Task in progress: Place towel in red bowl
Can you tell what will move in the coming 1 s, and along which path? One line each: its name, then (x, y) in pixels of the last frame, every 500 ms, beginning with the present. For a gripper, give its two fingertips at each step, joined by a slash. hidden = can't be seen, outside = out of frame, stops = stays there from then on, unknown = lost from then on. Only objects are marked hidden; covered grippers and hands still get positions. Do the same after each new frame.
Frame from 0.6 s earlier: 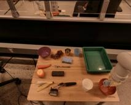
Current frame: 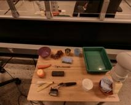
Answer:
robot's right gripper: (115, 91)/(106, 74) (114, 93)/(106, 77) (115, 94)/(106, 78)

